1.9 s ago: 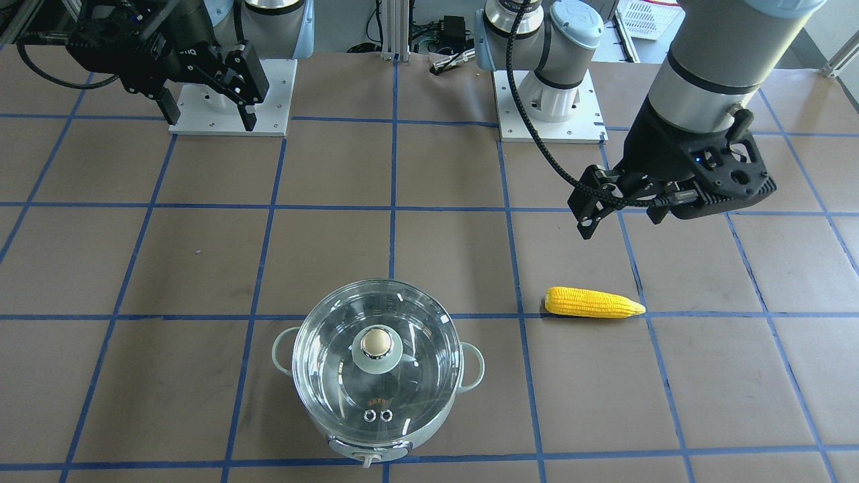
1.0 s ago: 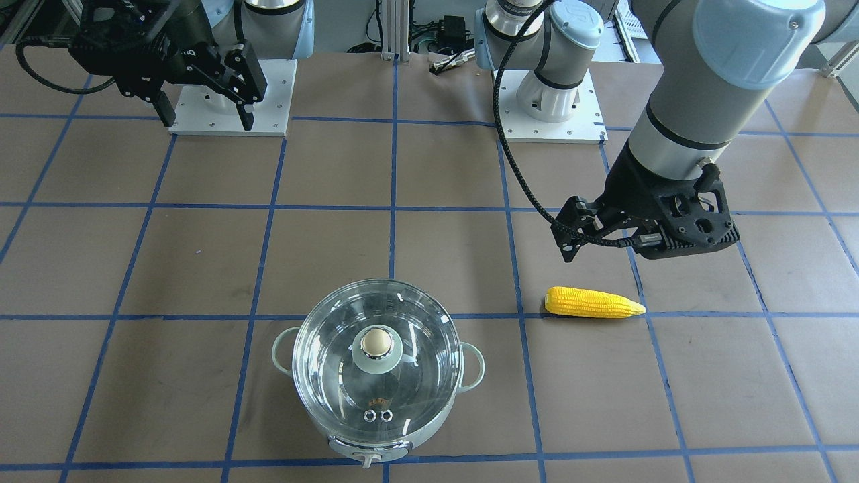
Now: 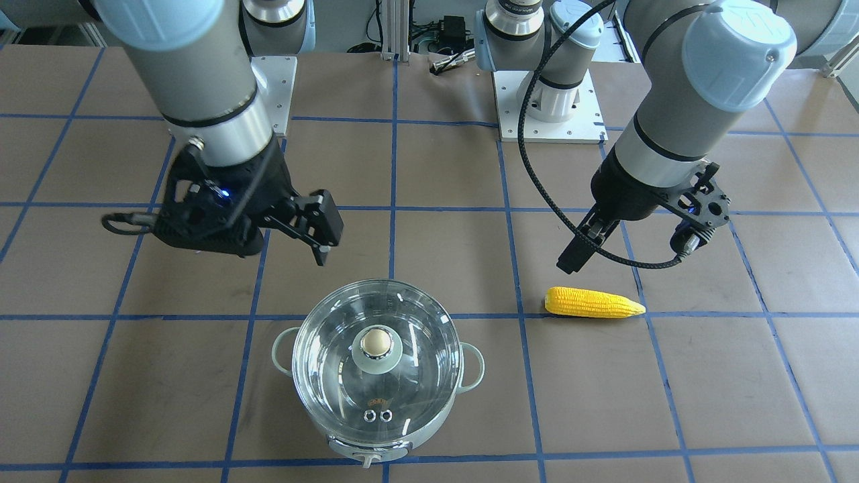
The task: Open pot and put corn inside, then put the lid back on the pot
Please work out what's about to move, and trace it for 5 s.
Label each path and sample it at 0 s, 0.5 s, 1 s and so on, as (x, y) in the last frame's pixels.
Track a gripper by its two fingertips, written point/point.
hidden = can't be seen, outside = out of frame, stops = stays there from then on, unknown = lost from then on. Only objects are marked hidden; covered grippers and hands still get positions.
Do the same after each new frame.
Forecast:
glass pot lid with knob: (377, 357) (377, 357) (377, 357) (377, 357) (377, 357) (365, 341) (344, 316) (304, 273) (254, 221) (204, 170) (204, 170)
yellow corn cob: (593, 303) (593, 303) (593, 303) (593, 303) (593, 303) (593, 303) (593, 303) (594, 297) (596, 287) (597, 278) (547, 289)
robot's left gripper: (593, 227)/(565, 269) (595, 230)/(592, 281) (602, 259)/(608, 309) (599, 276)/(607, 324) (588, 280)/(595, 326) (585, 280)/(591, 325) (581, 277)/(586, 320) (581, 286)/(584, 311) (587, 287)/(589, 303) (582, 271)/(587, 287) (524, 283)/(532, 301)
robot's right gripper: (317, 261)/(245, 252) (399, 327)/(335, 318) (402, 357)/(343, 349) (398, 362)/(345, 356) (392, 362)/(356, 359) (391, 362)/(358, 359) (379, 331)/(343, 329) (287, 233)/(248, 231) (220, 171)/(181, 170) (217, 162)/(178, 161) (217, 162)/(178, 162)

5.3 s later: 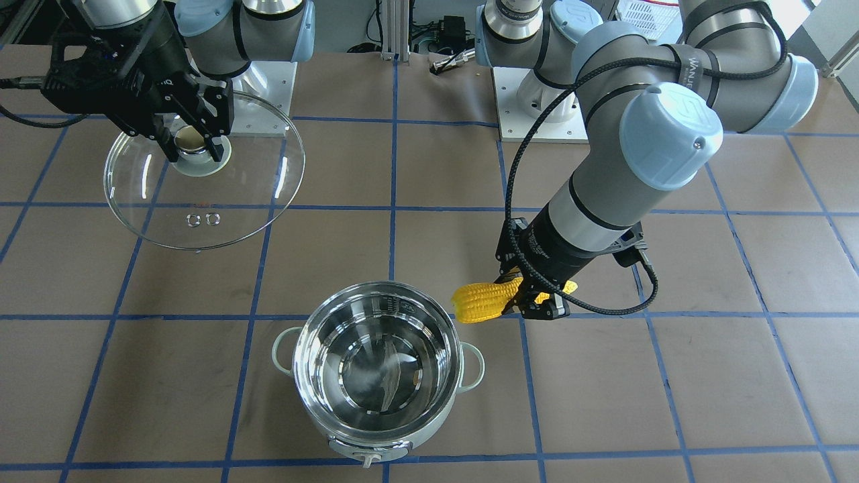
glass pot lid with knob: (204, 170) (204, 170) (204, 170) (204, 170) (204, 170) (204, 170) (210, 177) (242, 213) (275, 250) (321, 292) (372, 336)
yellow corn cob: (513, 297) (464, 318) (416, 339) (384, 353) (384, 354) (383, 360) (380, 373) (380, 378) (381, 384) stops
robot's left gripper: (499, 290)/(508, 310) (427, 317)/(436, 339) (378, 343)/(384, 365) (369, 347)/(373, 368) (370, 347)/(374, 368) (371, 346)/(376, 369) (370, 329)/(382, 385) (375, 320)/(382, 381) (438, 312)/(416, 369) (615, 287)/(571, 326) (697, 238)/(627, 259)
robot's right gripper: (217, 162)/(178, 162) (218, 162)/(178, 162) (218, 162)/(178, 162) (218, 162)/(178, 162) (218, 162)/(179, 162) (218, 162)/(179, 162) (218, 162)/(179, 162) (218, 167)/(178, 167) (269, 229)/(230, 227) (360, 297)/(324, 293) (399, 336)/(365, 331)

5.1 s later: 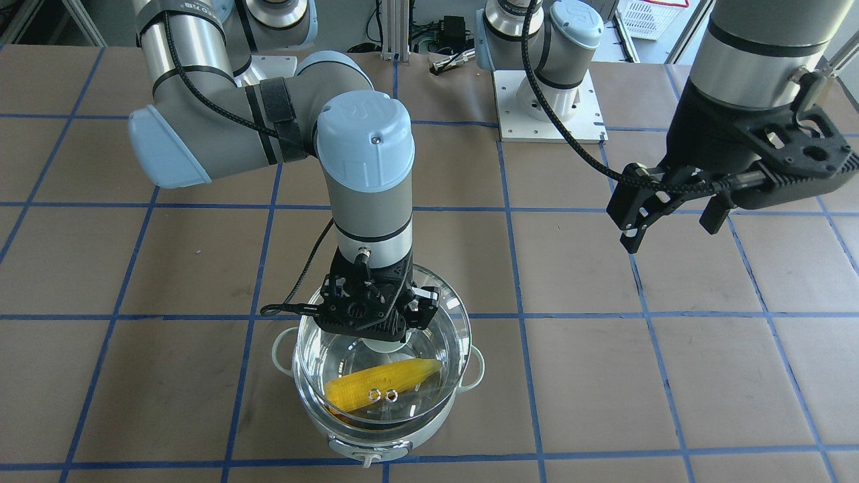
robot's left gripper: (704, 230)/(631, 249) (690, 195)/(612, 204) (644, 180)/(574, 184) (631, 184)/(563, 187) (631, 185)/(563, 188) (631, 184)/(564, 188) (632, 184)/(564, 188) (631, 184)/(564, 188) (633, 184)/(565, 188) stops
robot's right gripper: (400, 340)/(366, 335) (392, 353)/(358, 347) (389, 356)/(356, 348) (388, 357)/(356, 349) (390, 362)/(358, 354) (390, 363)/(358, 356) (391, 367)/(359, 360) (391, 367)/(359, 360) (391, 366)/(359, 360) (400, 343)/(338, 332) (329, 230)/(261, 219)

